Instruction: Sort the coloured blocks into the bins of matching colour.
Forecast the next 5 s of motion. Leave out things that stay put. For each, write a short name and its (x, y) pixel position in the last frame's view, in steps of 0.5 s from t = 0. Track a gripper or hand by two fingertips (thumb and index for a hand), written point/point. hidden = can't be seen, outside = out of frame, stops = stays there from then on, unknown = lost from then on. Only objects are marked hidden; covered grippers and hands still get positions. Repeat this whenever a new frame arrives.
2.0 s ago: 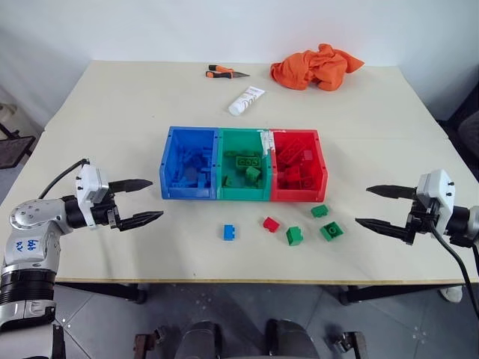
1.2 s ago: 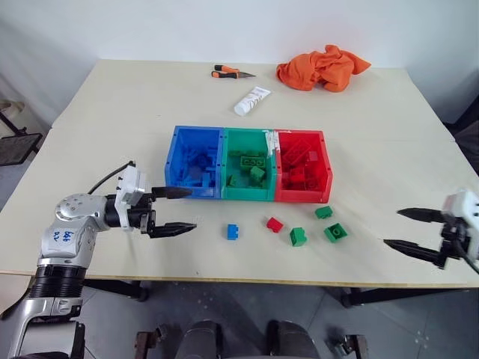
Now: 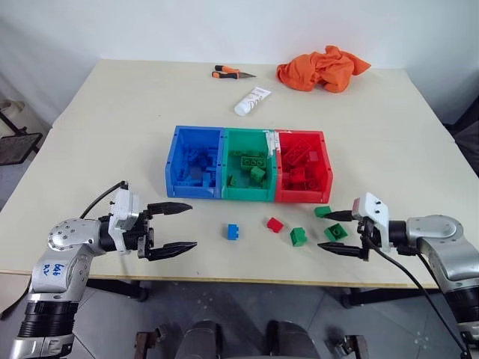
green square block: (335, 232) (331, 217) (299, 173) (238, 163) (232, 164) stops
green square block: (296, 236) (296, 236) (296, 236) (296, 236) (296, 236) (296, 236) (296, 236) (296, 235) (291, 192) (239, 174) (239, 179)
left gripper: (192, 207)/(198, 244) (188, 206)/(193, 241) (186, 198)/(193, 233) (185, 193)/(193, 229) (179, 203)/(182, 238) (178, 207)/(181, 243) (186, 212)/(186, 251) (183, 215)/(186, 254) (183, 212)/(187, 251) (193, 210)/(196, 249) (195, 207)/(198, 245)
right gripper: (323, 215)/(317, 245) (323, 207)/(317, 222) (296, 158)/(287, 176) (256, 137)/(243, 161) (311, 187)/(303, 218) (357, 220)/(346, 250) (287, 213)/(283, 245) (285, 219)/(284, 245) (282, 184)/(279, 202) (243, 139)/(231, 160) (294, 170)/(284, 206)

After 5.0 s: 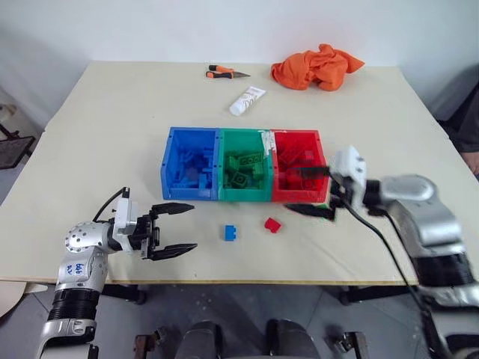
small green block: (320, 210) (320, 210) (320, 210) (320, 214) (307, 210) (254, 165) (236, 178) stops
left gripper: (195, 207)/(198, 245) (193, 206)/(196, 243) (191, 206)/(194, 244) (190, 206)/(193, 244) (190, 206)/(193, 244) (190, 206)/(193, 244) (188, 208)/(191, 245) (174, 208)/(178, 244) (177, 206)/(181, 243) (180, 208)/(184, 245) (180, 208)/(185, 245)
right gripper: (294, 170)/(284, 206) (344, 209)/(332, 237) (333, 204)/(316, 223) (326, 205)/(309, 219) (312, 204)/(300, 216) (262, 153)/(248, 170) (266, 153)/(251, 181) (344, 211)/(337, 245) (314, 216)/(308, 248) (282, 212)/(275, 241) (272, 216)/(267, 231)

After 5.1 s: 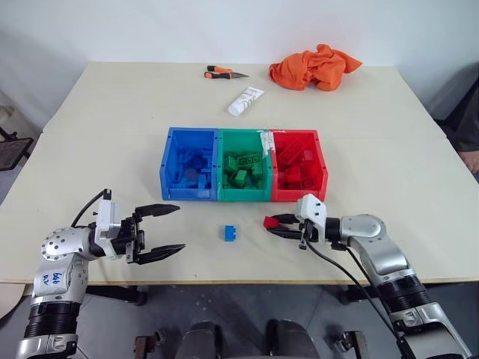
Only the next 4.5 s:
small red block: (271, 223) (296, 162) (293, 174) (294, 175) (297, 175) stops
small blue block: (230, 233) (230, 233) (230, 233) (230, 233) (230, 233) (230, 219) (230, 205) (216, 174) (207, 167) (202, 163)
left gripper: (180, 208)/(186, 245) (181, 207)/(185, 245) (181, 204)/(189, 241) (182, 206)/(200, 235) (210, 209)/(231, 236) (218, 201)/(235, 223) (225, 193)/(240, 210) (209, 168)/(224, 186) (197, 168)/(213, 194) (171, 180)/(186, 210)
right gripper: (271, 218)/(266, 229) (302, 150)/(290, 165) (311, 145)/(297, 177) (336, 192)/(336, 229) (336, 188)/(337, 223) (337, 188)/(336, 223) (337, 189)/(334, 224) (339, 187)/(333, 222) (339, 183)/(332, 217) (345, 185)/(338, 218)
human hand: (463, 160)/(472, 171) (460, 159)/(469, 170) (461, 158)/(470, 170) (461, 159)/(470, 170) (469, 163)/(476, 174) (470, 164)/(477, 174) stops

